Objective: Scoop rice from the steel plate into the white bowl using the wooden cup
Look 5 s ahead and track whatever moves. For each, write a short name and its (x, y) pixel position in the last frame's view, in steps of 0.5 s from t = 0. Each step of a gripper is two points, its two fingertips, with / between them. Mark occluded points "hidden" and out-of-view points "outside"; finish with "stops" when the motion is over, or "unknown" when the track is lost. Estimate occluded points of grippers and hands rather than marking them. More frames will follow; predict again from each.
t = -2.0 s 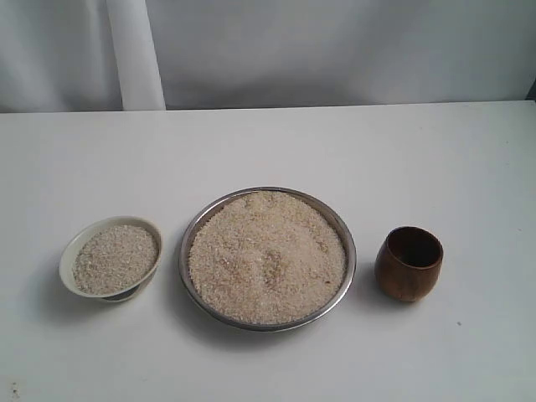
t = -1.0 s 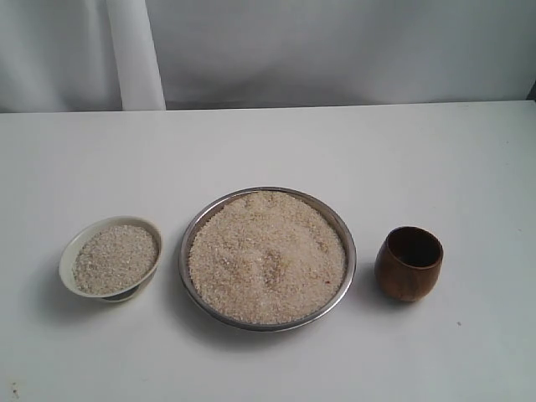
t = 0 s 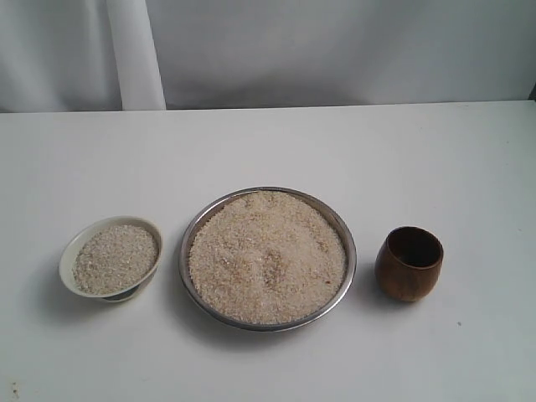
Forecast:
wooden cup: (409, 264) (409, 264) (409, 264) (409, 264) (409, 264) (409, 264) (409, 264) (412, 261) (417, 257) (421, 253) (422, 249)
robot's right gripper: outside outside (499, 94)/outside (457, 154)/outside (458, 156)/outside (406, 226)/(475, 200) (387, 266)/(446, 239) (381, 265)/(437, 241) (380, 260)/(432, 239) (387, 258)/(431, 241) (385, 248)/(429, 234)

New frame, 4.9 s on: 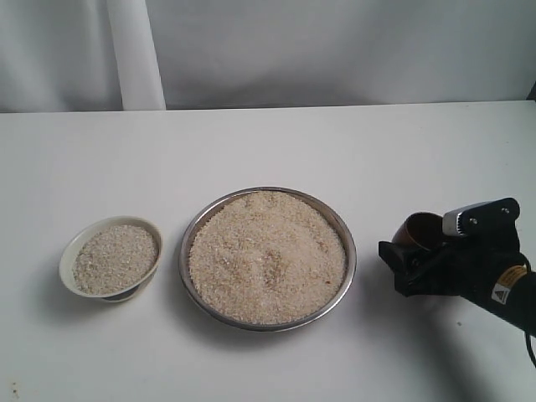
wooden cup: (422, 248) (422, 251) (421, 249) (418, 206) hidden hidden (340, 176) (341, 220) (337, 232) (333, 235) (326, 227)
steel plate of rice: (267, 259) (267, 259) (267, 259) (267, 259) (267, 259) (267, 259) (267, 259) (267, 259) (267, 259) (267, 259) (253, 258)
robot's right gripper: (385, 249)/(429, 235) (385, 252)/(429, 237) (385, 251)/(428, 232) (395, 230)/(439, 207) (361, 125)/(397, 69) (390, 152)/(374, 90) (348, 217)/(320, 171) (366, 241)/(335, 198) (364, 241)/(331, 199) (363, 246)/(331, 202) (347, 248)/(320, 202)

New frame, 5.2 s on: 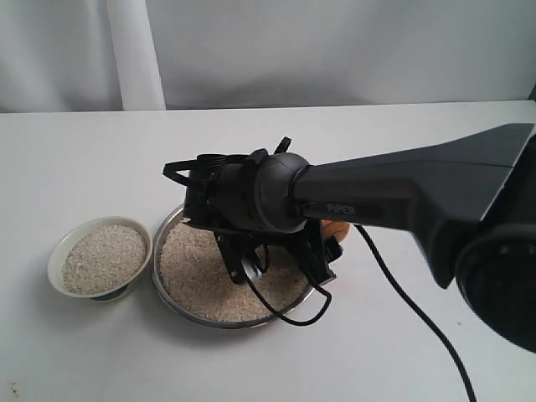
wooden cup: (319, 220) (312, 214) (307, 213) (300, 214) (286, 219) (276, 229) (265, 230) (259, 230) (250, 230) (241, 230) (240, 224)
steel plate of rice: (240, 256) (240, 256) (240, 256) (239, 256) (239, 256) (239, 256) (236, 256) (234, 256) (231, 255) (224, 255) (221, 255)
white bowl of rice: (100, 259) (100, 259) (100, 259) (100, 259) (100, 259) (100, 259) (98, 259) (95, 259) (92, 259) (86, 260) (82, 260)
robot's right gripper: (335, 250)/(311, 203) (332, 237)/(305, 191) (327, 238)/(299, 192) (320, 242)/(290, 197) (315, 239)/(281, 199) (299, 257)/(272, 212) (288, 264)/(273, 214) (259, 268)/(251, 217) (253, 269)/(254, 218) (232, 267)/(239, 217) (230, 261)/(246, 213)

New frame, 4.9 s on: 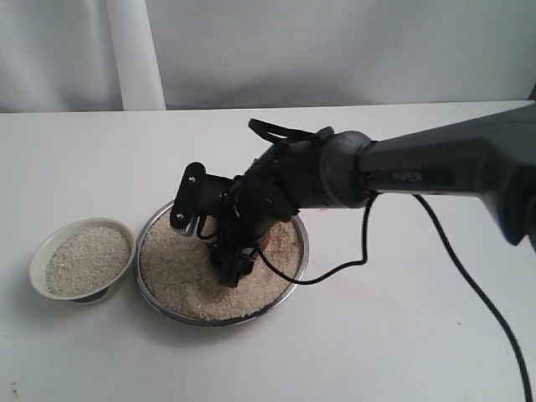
wooden cup: (239, 229) (244, 206) (232, 170) (173, 171) (143, 168) (146, 173) (144, 202) (128, 200) (118, 198) (124, 188) (116, 188)
robot's right gripper: (227, 262)/(241, 213) (224, 232)/(248, 186) (210, 196)/(236, 146) (162, 199)/(182, 146) (137, 195)/(157, 141) (140, 200)/(158, 146) (140, 228)/(142, 171) (117, 205)/(115, 147) (113, 210)/(97, 154) (130, 212)/(105, 162) (131, 199)/(99, 152)

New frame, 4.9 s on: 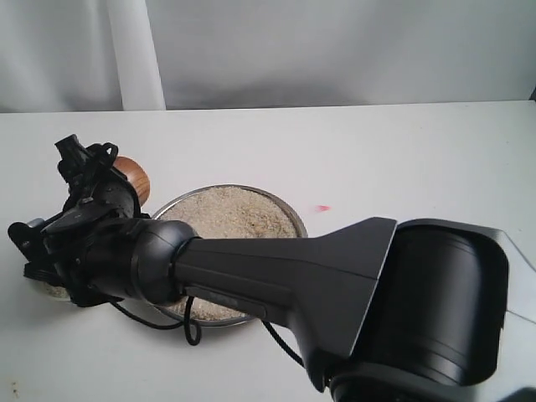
wooden cup: (118, 188) (109, 186) (100, 183) (90, 182) (77, 185) (64, 189) hidden hidden hidden (259, 115) (263, 152)
robot's right gripper: (128, 202)/(96, 155) (118, 203)/(82, 156) (102, 201)/(57, 157) (105, 195)/(57, 154) (92, 193)/(37, 157) (82, 198)/(23, 163) (84, 198)/(26, 164) (68, 208)/(41, 150) (169, 149)/(171, 85) (270, 146)/(264, 86) (276, 191)/(262, 142)

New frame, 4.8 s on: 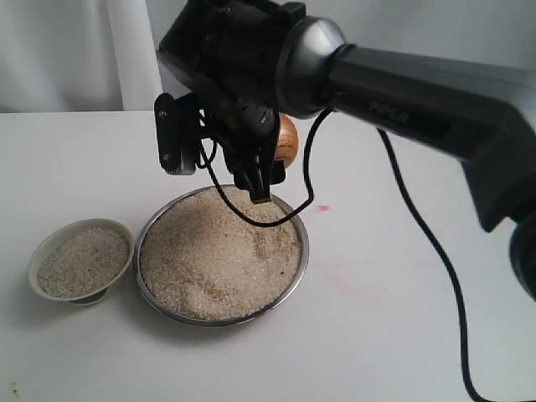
wooden cup: (265, 142) (260, 167) (255, 191) (247, 197) (238, 204) (235, 210) (234, 214) (229, 218) (220, 221) stops
robot's right gripper: (270, 181)/(261, 127) (275, 203)/(255, 158) (279, 201)/(254, 161) (263, 215)/(235, 177) (259, 230)/(233, 191) (251, 242)/(227, 201) (242, 251)/(220, 207) (234, 259)/(225, 212) (225, 264)/(215, 217) (216, 269)/(210, 222) (207, 260)/(213, 216)

